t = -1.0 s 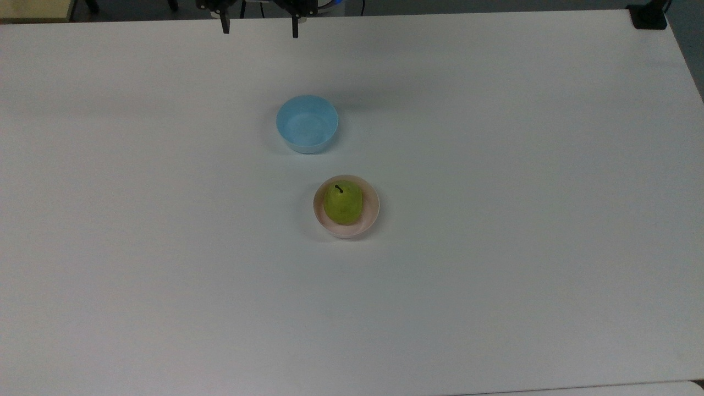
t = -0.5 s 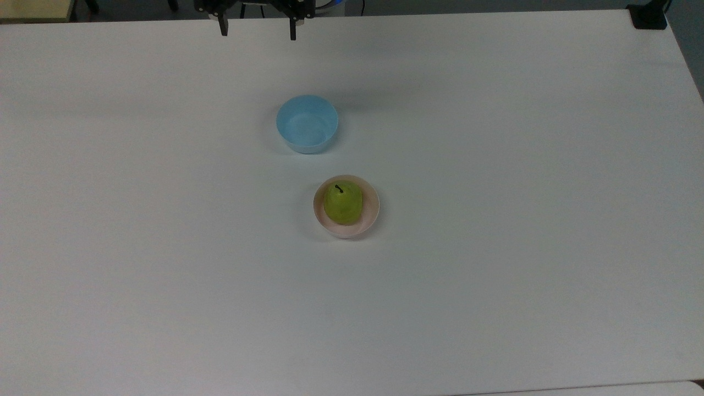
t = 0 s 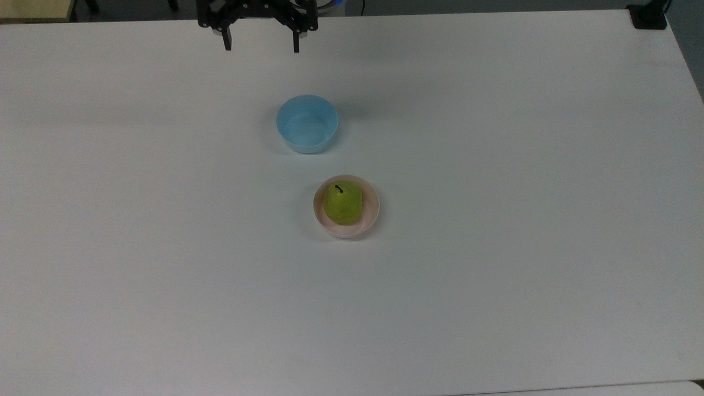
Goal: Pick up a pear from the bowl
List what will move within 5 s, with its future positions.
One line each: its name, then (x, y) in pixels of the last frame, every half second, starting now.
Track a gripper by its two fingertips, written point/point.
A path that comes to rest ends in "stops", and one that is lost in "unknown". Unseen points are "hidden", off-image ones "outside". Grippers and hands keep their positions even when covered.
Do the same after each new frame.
green pear: (343, 204) (343, 204) (343, 204) (344, 204) (345, 204) (345, 203) (326, 195) (253, 198) (218, 218) stops
gripper: (232, 49)/(294, 50) (274, 114)/(332, 110) (320, 170)/(373, 165) (325, 193)/(369, 190) (330, 206)/(364, 203) (332, 208)/(363, 205) (311, 196)/(344, 196) (237, 197)/(270, 201) (199, 217)/(231, 222) (188, 212)/(238, 220) (201, 173)/(257, 181)

